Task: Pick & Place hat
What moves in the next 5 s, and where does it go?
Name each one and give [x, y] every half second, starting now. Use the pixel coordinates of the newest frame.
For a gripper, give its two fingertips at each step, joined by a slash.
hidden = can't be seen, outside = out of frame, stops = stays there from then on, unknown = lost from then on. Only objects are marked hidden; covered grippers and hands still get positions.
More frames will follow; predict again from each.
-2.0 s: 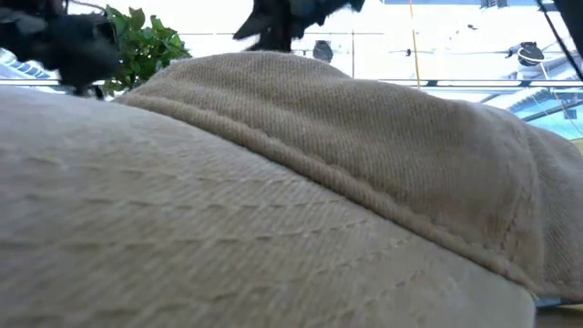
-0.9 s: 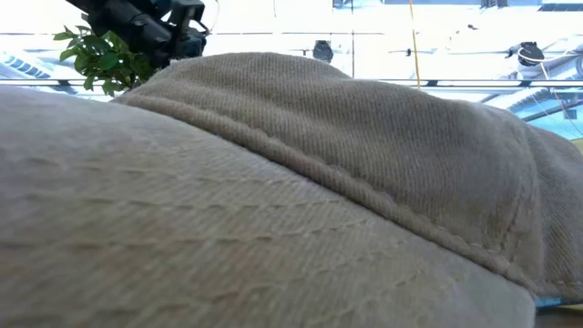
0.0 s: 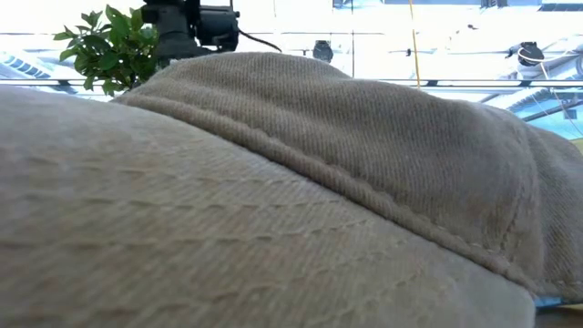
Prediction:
left gripper: [164, 132]/[205, 132] [169, 140]/[209, 140] [173, 147]/[213, 147] [178, 155]/[217, 155] [182, 160]/[211, 160] [186, 165]/[205, 165] [189, 169]/[200, 169] [213, 148]/[222, 148] [241, 123]/[251, 123] [269, 97]/[278, 97] [290, 64]/[299, 63]
right gripper: outside outside outside outside outside outside outside outside [405, 7]/[446, 2] [396, 49]/[439, 49] [366, 48]/[409, 65]

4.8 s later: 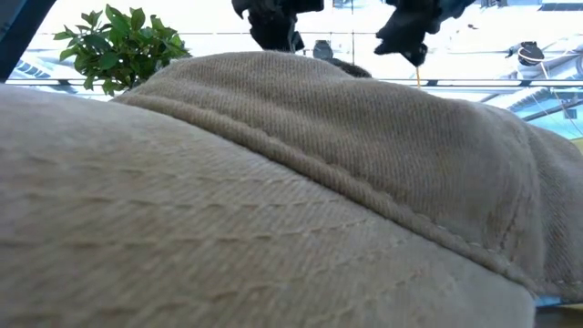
dark gray cap: [324, 89] [333, 79] [345, 59] [356, 47] [357, 54] [352, 43] [353, 41] [353, 48] [355, 60] [367, 74] [407, 84]
left gripper: [288, 66]/[297, 64] [293, 63]/[302, 61] [309, 57]/[317, 54] [324, 54]/[332, 50] [324, 57]/[331, 53] [325, 49]/[332, 45] [325, 48]/[332, 45] [324, 49]/[332, 45] [317, 46]/[333, 40] [311, 23]/[321, 15] [286, 31]/[293, 21]
right gripper: [374, 52]/[418, 66] [353, 42]/[395, 63] [349, 40]/[390, 65] [349, 41]/[391, 70] [351, 42]/[392, 76] [353, 44]/[393, 77] [353, 44]/[392, 75] [352, 44]/[384, 72] [349, 47]/[366, 64] [345, 61]/[359, 70] [384, 80]/[394, 85]

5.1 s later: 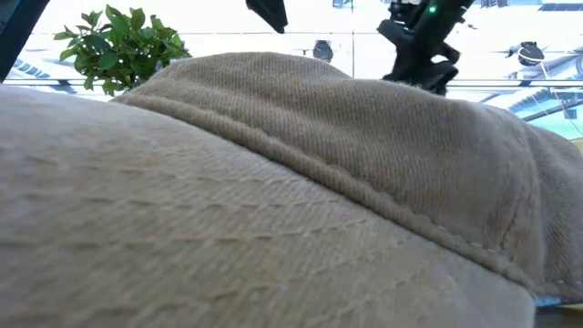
dark gray cap: [416, 86] [496, 82] [488, 102] [481, 113] [477, 120] [482, 125] [487, 129] [490, 132] hidden hidden hidden
right gripper: [394, 84]/[403, 88] [479, 87]/[488, 90] [463, 114]/[472, 117] [454, 126]/[463, 129] [449, 130]/[458, 133] [453, 134]/[462, 137] [457, 139]/[466, 141] [457, 145]/[468, 148] [451, 150]/[469, 155] [438, 143]/[473, 152] [430, 129]/[467, 138]

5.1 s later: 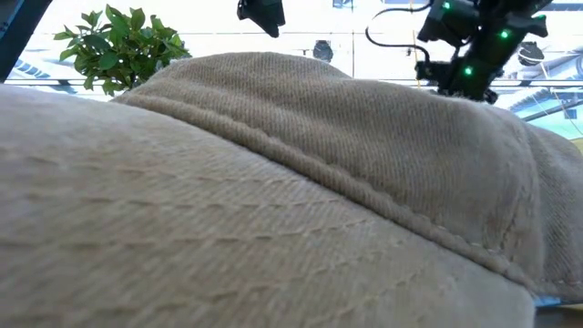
left gripper: [275, 37]/[284, 24] [274, 37]/[283, 24] [286, 29]/[296, 13] outside outside outside [152, 38]/[180, 37] [162, 27]/[189, 23] [169, 19]/[197, 13] [169, 22]/[203, 15] [165, 21]/[200, 11]
right gripper: [428, 126]/[466, 136] [424, 124]/[463, 134] [380, 79]/[401, 84] [378, 47]/[395, 52] [376, 15]/[390, 20] [362, 20]/[396, 28] [351, 38]/[405, 50] [357, 36]/[407, 53] [364, 43]/[409, 62] [369, 87]/[413, 99] [375, 116]/[423, 122]

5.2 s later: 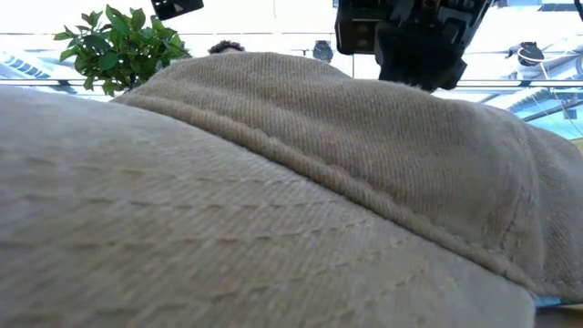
tan brown cap: hidden hidden hidden hidden hidden hidden [343, 67] [366, 30] [415, 10] [514, 37] [579, 59]
left gripper: [162, 19]/[197, 8] [155, 19]/[189, 8] [152, 19]/[187, 8] [150, 18]/[187, 8] [149, 19]/[185, 10] [148, 20]/[183, 13] [150, 20]/[186, 15] [150, 21]/[187, 15] [151, 22]/[187, 21] [150, 24]/[186, 26] [149, 25]/[186, 30]
right gripper: [378, 123]/[428, 128] [366, 123]/[417, 128] [371, 146]/[418, 151] [374, 160]/[411, 166] [376, 161]/[395, 165] [375, 128]/[387, 131] [368, 44]/[379, 48] outside outside outside outside

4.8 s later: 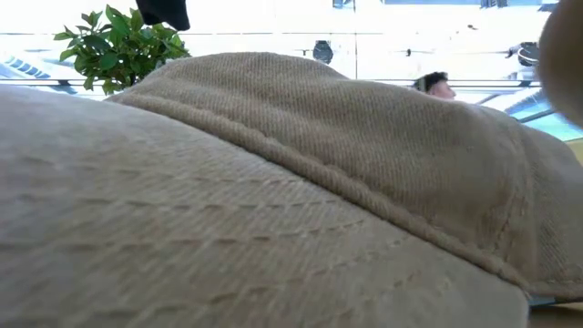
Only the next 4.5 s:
left gripper: [149, 25]/[185, 29] [149, 25]/[187, 32] [149, 25]/[186, 33] [149, 26]/[186, 34] [149, 26]/[186, 34] [150, 27]/[186, 35] [150, 27]/[186, 38] [151, 27]/[187, 41] stops

